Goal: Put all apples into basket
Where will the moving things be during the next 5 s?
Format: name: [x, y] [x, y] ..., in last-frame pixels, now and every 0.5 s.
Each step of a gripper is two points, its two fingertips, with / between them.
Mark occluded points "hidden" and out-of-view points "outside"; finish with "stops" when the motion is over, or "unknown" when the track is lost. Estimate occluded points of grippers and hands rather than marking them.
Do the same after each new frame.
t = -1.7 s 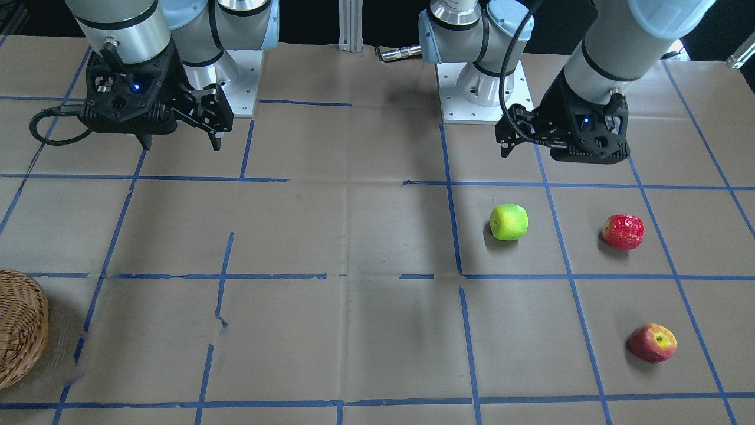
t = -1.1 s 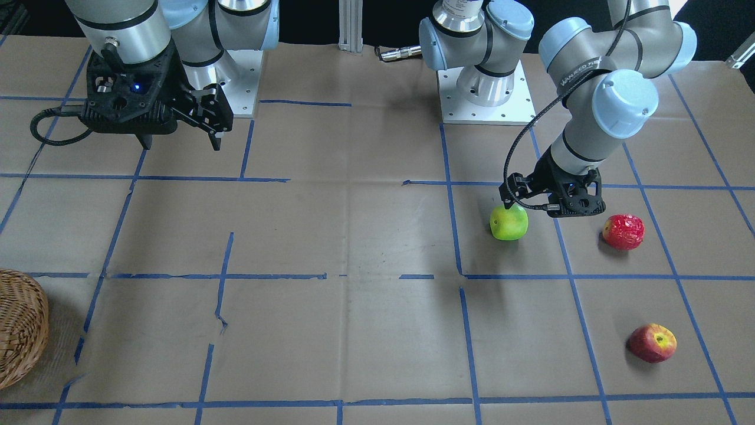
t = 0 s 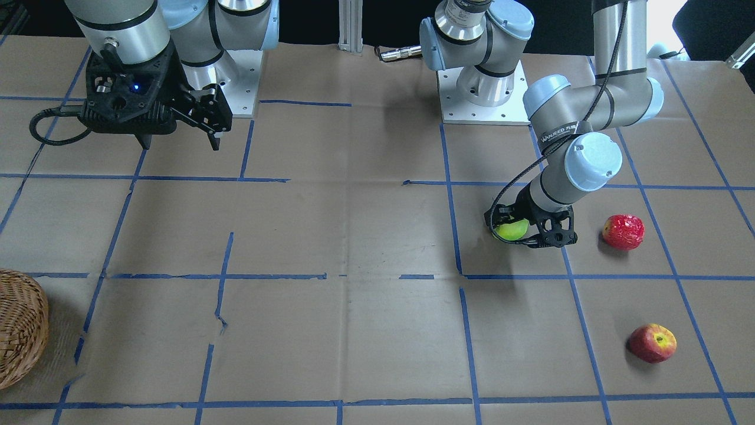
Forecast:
green apple: [511, 224] [511, 224] [458, 239] [399, 257] [343, 273] [343, 273] [343, 273] [343, 273] [343, 273] [334, 274] [319, 277]
robot's left gripper: [527, 221]/[491, 225] [522, 224]/[495, 227] [517, 247]/[485, 247] [411, 271]/[376, 267] [360, 275]/[329, 269] [366, 275]/[326, 267] [441, 265]/[391, 259] [634, 208]/[585, 206] [667, 217]/[623, 210] [650, 230]/[609, 221] [641, 239]/[602, 230]
robot's right gripper: [216, 147]/[154, 146] [216, 147]/[154, 146] [216, 146]/[153, 146] [215, 147]/[152, 146] [214, 147]/[151, 146] [214, 146]/[151, 145] [221, 154]/[159, 154] [270, 211]/[215, 210] [335, 252]/[290, 242] [357, 276]/[316, 262] [364, 278]/[328, 266]

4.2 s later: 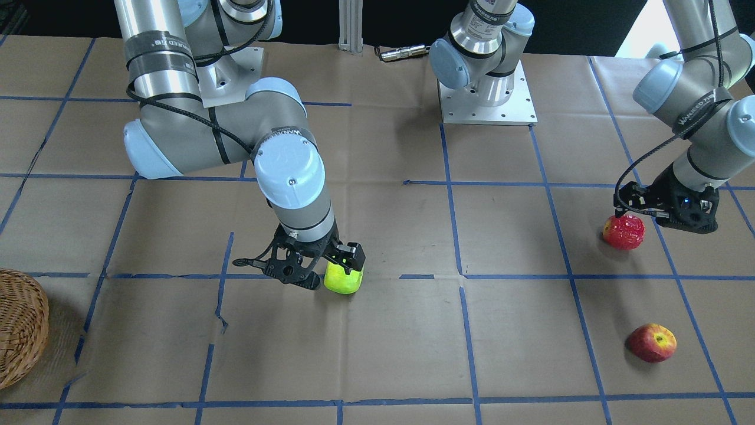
green apple: [343, 273] [328, 276] [313, 279] [301, 281] hidden hidden hidden hidden hidden hidden hidden
red apple: [623, 231] [623, 231] [623, 231] [607, 232] [525, 235] [443, 239] [397, 253] [367, 272] [359, 277] stops
robot's left gripper: [659, 223]/[617, 215] [646, 235]/[606, 227] [639, 239]/[601, 229] [639, 234]/[609, 227] [602, 234]/[569, 226] [470, 234]/[437, 227] [388, 264]/[356, 256] [375, 280]/[342, 273] [383, 282]/[340, 274] [431, 280]/[382, 276] [621, 300]/[573, 292]
robot's right gripper: [347, 266]/[304, 253] [362, 277]/[323, 265] [360, 278]/[330, 269] [297, 279]/[263, 274] [161, 268]/[124, 271] [17, 265]/outside outside outside outside [1, 289]/outside [136, 263]/[84, 267]

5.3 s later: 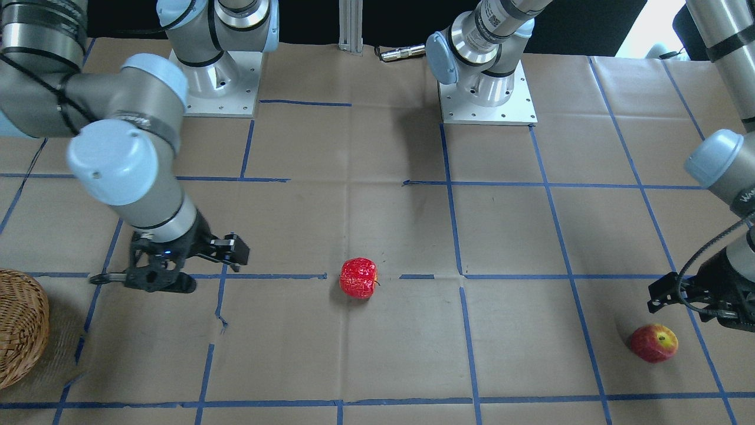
red apple: [359, 277] [359, 277] [335, 279] [263, 283] [190, 288] [134, 292] hidden hidden hidden hidden hidden
red-yellow apple: [651, 342] [651, 342] [650, 342] [648, 341] [645, 341] [607, 333] [457, 306] [387, 285] [342, 269] stops
robot's left gripper: [694, 316]/[646, 307] [703, 342]/[656, 333] [686, 344]/[642, 335] [677, 347]/[635, 338] [665, 349]/[631, 342] [635, 339]/[601, 334] [475, 302]/[442, 308] [369, 282]/[336, 286] [360, 270]/[327, 273] [376, 273]/[331, 276] [466, 264]/[410, 262]
robot's right gripper: [232, 267]/[182, 263] [338, 278]/[293, 267] [382, 273]/[339, 264] [376, 272]/[345, 266] [303, 280]/[268, 276] [120, 280]/[78, 283] [2, 302]/outside outside outside [62, 285]/[4, 297] [210, 277]/[159, 276]

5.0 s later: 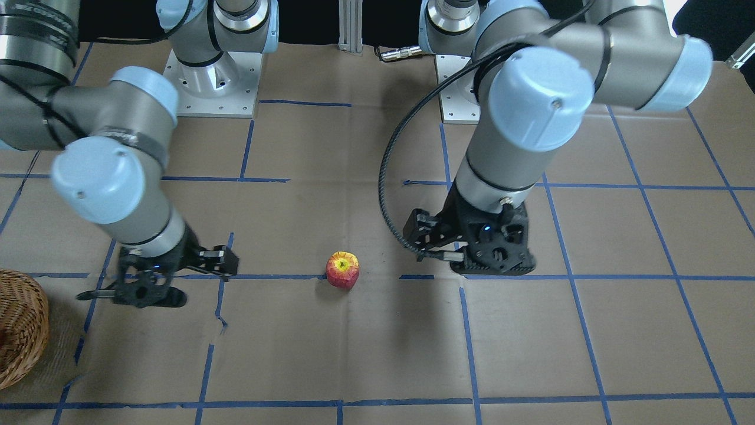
red-yellow apple: [342, 269] [342, 269] [342, 269] [295, 275] [196, 287] [96, 304] [6, 332] stops
robot's left gripper: [476, 257]/[419, 256] [544, 174]/[484, 169] [539, 147]/[484, 143] [555, 148]/[498, 146] [551, 148]/[495, 145] [547, 142]/[492, 140] [546, 140]/[491, 137] stops
robot's right gripper: [224, 276]/[172, 274] [336, 274]/[291, 264] [361, 273]/[319, 264] [362, 272]/[332, 267] [284, 283]/[251, 280] [108, 297]/[68, 303] [18, 327]/outside [21, 324]/outside [30, 278]/outside [97, 171]/[30, 172] [168, 141]/[104, 130]

